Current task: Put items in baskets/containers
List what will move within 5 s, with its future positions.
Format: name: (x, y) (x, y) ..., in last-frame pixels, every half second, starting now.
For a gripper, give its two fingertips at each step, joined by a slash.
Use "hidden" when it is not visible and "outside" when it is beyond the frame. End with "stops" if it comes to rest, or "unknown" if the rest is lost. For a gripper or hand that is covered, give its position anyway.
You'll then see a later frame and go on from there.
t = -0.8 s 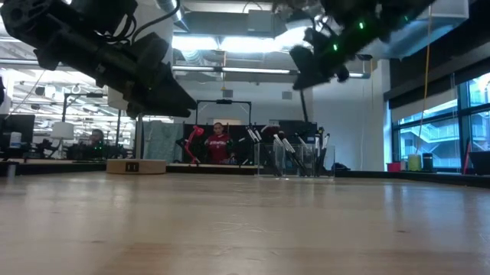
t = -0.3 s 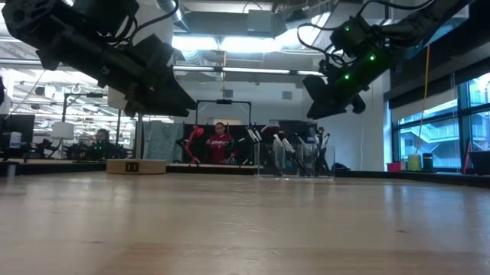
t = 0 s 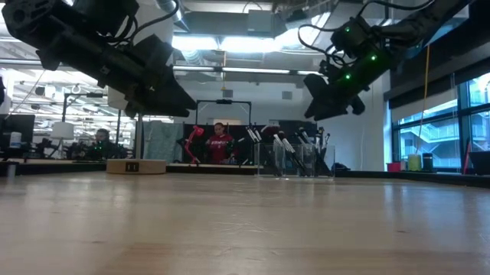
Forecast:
robot's left gripper: (190, 115)/(197, 109) (187, 69)/(191, 64) (183, 29)/(183, 27) (174, 53)/(174, 52) (169, 69)/(169, 68) (160, 64)/(159, 63) (146, 51)/(145, 50) (141, 47)/(140, 46) (140, 53)/(138, 51) (137, 59)/(135, 57) (135, 61)/(134, 59)
robot's right gripper: (306, 116)/(315, 119) (301, 40)/(303, 48) (367, 7)/(366, 8) (391, 13)/(391, 13) (391, 32)/(391, 32) (393, 34)/(393, 34) (397, 23)/(397, 23) (400, 47)/(400, 47) (403, 56)/(403, 56) (382, 74)/(382, 74) (399, 46)/(398, 46)

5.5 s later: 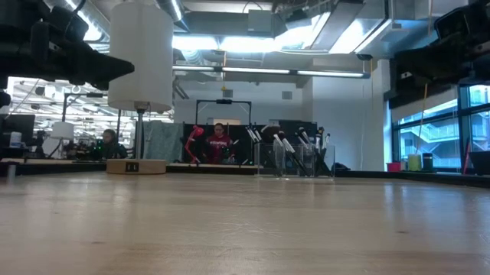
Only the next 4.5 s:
robot's right gripper: (401, 50)/(401, 50) (379, 76)/(378, 77) (379, 86)/(378, 86) stops

